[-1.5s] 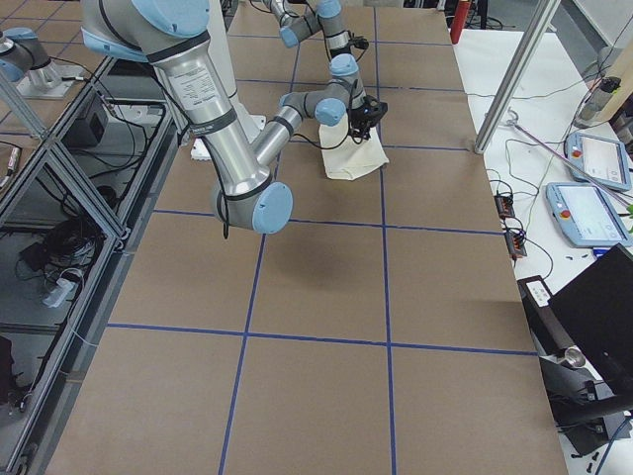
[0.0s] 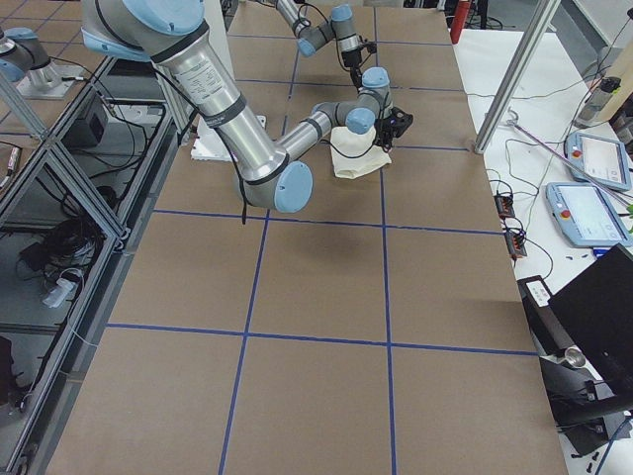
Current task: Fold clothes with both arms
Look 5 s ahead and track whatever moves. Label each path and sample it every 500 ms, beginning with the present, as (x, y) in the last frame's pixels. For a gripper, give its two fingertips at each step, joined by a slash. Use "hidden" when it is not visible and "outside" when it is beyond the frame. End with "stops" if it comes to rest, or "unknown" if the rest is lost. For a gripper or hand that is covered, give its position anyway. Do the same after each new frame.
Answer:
robot's left gripper: (360, 99)/(360, 99) (358, 108)/(358, 108) (355, 115)/(355, 115) (338, 120)/(338, 120) (321, 122)/(321, 122) (312, 116)/(312, 116) (323, 106)/(323, 106) (336, 117)/(336, 117) (336, 121)/(336, 121) (334, 118)/(334, 118) (349, 93)/(349, 93)
robot's right gripper: (389, 148)/(389, 149) (390, 148)/(389, 148) (390, 147)/(389, 147) (390, 147)/(389, 147) (390, 147)/(390, 148) (391, 148)/(389, 150) (405, 138)/(396, 152) (406, 138)/(395, 156) (405, 138)/(394, 157) (404, 141)/(393, 159) (393, 157)/(385, 178)

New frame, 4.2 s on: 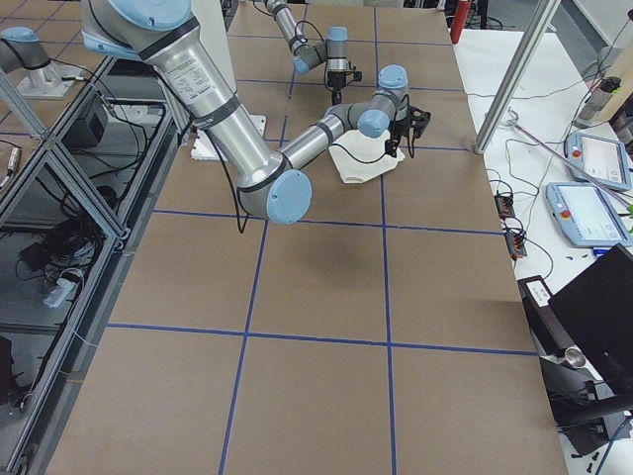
robot's left gripper: (335, 120)/(335, 120) (338, 109)/(338, 109) (361, 72)/(361, 72) (384, 13)/(384, 13) outside outside outside outside outside outside outside
robot's right gripper: (405, 139)/(394, 157) (400, 146)/(389, 165) (392, 173)/(386, 195) (385, 227)/(387, 254) (370, 263)/(373, 294) (360, 279)/(363, 311) (352, 282)/(354, 315) (352, 289)/(354, 321) (350, 289)/(351, 322) stops

